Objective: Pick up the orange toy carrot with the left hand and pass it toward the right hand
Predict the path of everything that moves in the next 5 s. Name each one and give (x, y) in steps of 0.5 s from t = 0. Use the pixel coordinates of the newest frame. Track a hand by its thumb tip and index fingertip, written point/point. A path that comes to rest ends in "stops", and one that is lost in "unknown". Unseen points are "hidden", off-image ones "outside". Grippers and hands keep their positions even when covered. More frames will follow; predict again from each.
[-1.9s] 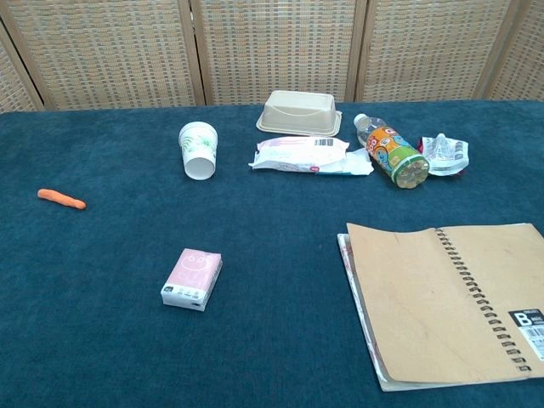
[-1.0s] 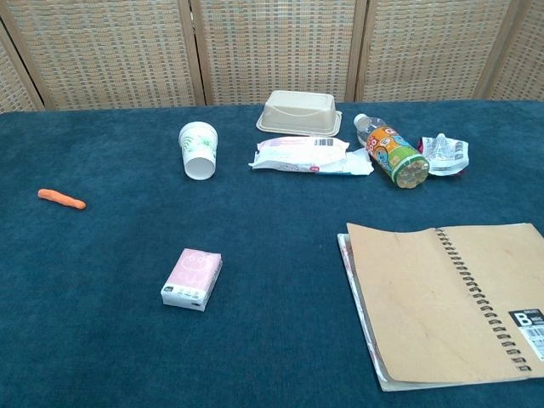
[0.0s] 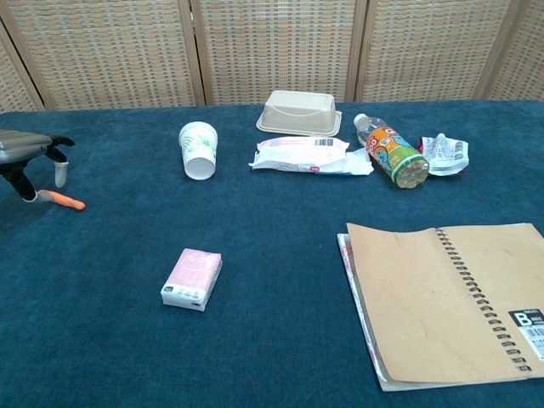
orange clay toy carrot: (61, 199) (60, 199) (61, 198) (61, 199) (62, 198) (60, 189) (113, 152) (236, 118) (333, 123) (374, 126) (397, 130)
left robot hand: (51, 198)/(60, 185) (45, 199)/(53, 187) (50, 197)/(56, 190) (51, 199)/(55, 192) (52, 198)/(56, 192) (48, 187)/(53, 182) (103, 158)/(108, 149) (227, 133)/(231, 118) (321, 141)/(322, 130) (360, 144)/(361, 134) (382, 148)/(382, 137)
right robot hand: outside outside outside outside outside outside outside outside (493, 106)/(453, 54) (448, 111)/(415, 64) (414, 116)/(396, 88)

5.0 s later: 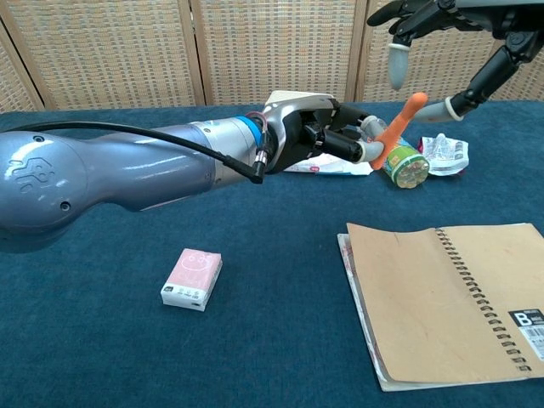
orange clay toy carrot: (397, 130) (400, 129) (403, 128) (404, 128) (407, 128) (409, 129) (407, 127) (406, 124) (406, 122) (406, 122) (405, 117)
left robot hand: (382, 148)/(382, 137) (388, 149)/(388, 138) (390, 150)/(391, 139) (390, 152)/(389, 140) (391, 151)/(392, 140) (392, 149)/(394, 139) (392, 147)/(392, 137) (391, 144)/(391, 133) (390, 141)/(390, 131) (389, 141)/(388, 131) (385, 140)/(384, 130)
right robot hand: (414, 116)/(396, 88) (411, 116)/(394, 94) (411, 110)/(399, 97) (411, 110)/(396, 101) (414, 111)/(398, 104) (419, 112)/(400, 105) (420, 108)/(398, 99) (425, 106)/(400, 95) (428, 106)/(402, 95) (425, 107)/(407, 99) (428, 94)/(416, 97)

